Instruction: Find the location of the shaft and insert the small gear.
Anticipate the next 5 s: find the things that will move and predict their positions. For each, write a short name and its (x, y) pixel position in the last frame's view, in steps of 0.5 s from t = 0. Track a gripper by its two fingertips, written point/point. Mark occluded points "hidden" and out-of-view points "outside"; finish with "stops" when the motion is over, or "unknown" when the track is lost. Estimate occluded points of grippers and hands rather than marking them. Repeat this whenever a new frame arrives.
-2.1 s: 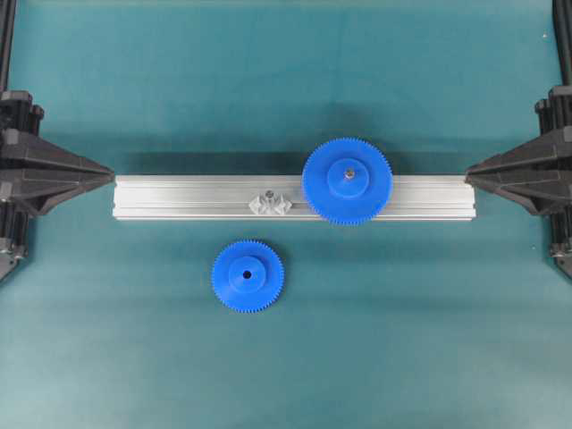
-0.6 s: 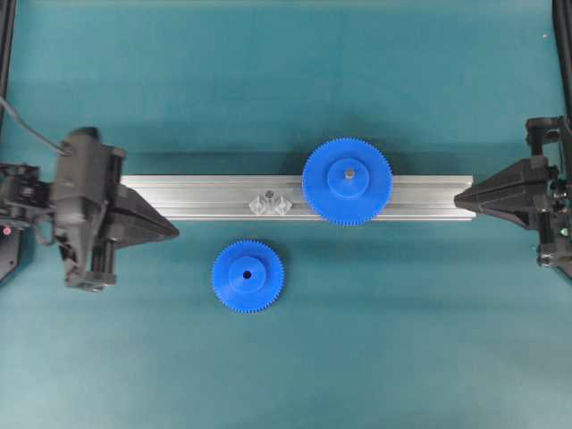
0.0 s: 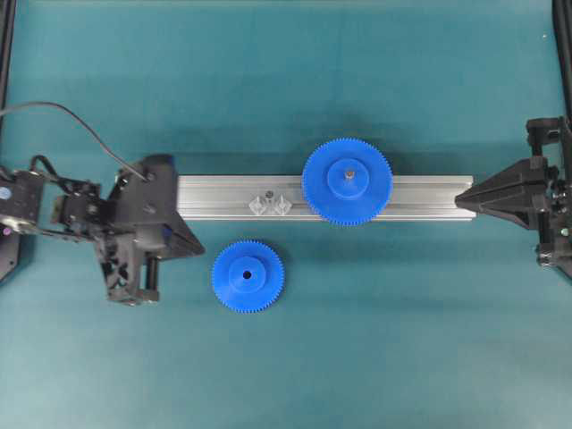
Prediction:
robot's left gripper: (194, 248)/(194, 250) (215, 257)/(214, 259) (232, 260)/(232, 262) (246, 269)/(246, 271) (244, 278)/(244, 280) (249, 277)/(249, 279) (247, 277)/(247, 279) (253, 251)/(243, 306) (255, 239)/(248, 296) (256, 245)/(248, 303) (254, 247)/(246, 303)

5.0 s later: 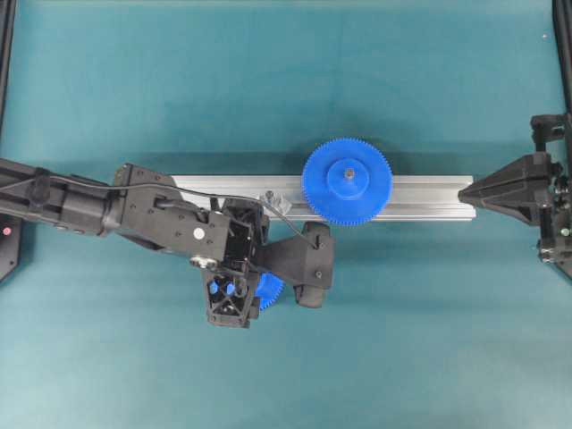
small blue gear: (248, 276) (248, 276) (248, 276) (248, 273) (248, 268) (248, 263) (257, 235) (266, 218) (270, 205) (274, 195) (277, 193)
robot's left gripper: (254, 246)/(246, 303) (254, 248)/(246, 304) (252, 253)/(246, 295) (252, 256)/(246, 295) (251, 252)/(245, 292) (250, 241)/(243, 283) (258, 209)/(250, 253) (270, 190)/(262, 234) (276, 176)/(268, 219) (283, 171)/(274, 213) (287, 171)/(278, 213)

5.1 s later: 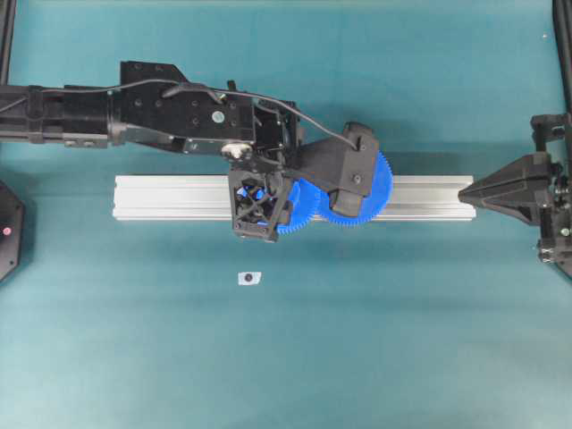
small blue gear: (278, 193) (273, 189) (268, 185) (266, 184) (268, 188) (270, 192) stops
robot's left gripper: (287, 171)/(279, 213) (283, 171)/(276, 212) (273, 166)/(266, 207) (272, 161)/(264, 201) (276, 165)/(269, 206) (277, 175)/(270, 216) (273, 165)/(267, 206) (270, 165)/(264, 206) (272, 165)/(266, 206) (278, 162)/(271, 210) (276, 159)/(270, 208)

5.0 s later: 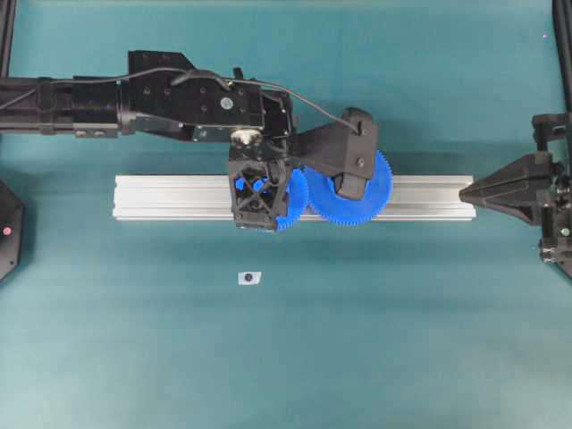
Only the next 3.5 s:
robot's left gripper: (276, 159)/(270, 208) (276, 164)/(270, 211) (277, 164)/(272, 211) (277, 163)/(272, 211) (276, 164)/(271, 211) (275, 158)/(272, 207) (273, 156)/(270, 206) (260, 153)/(258, 205)

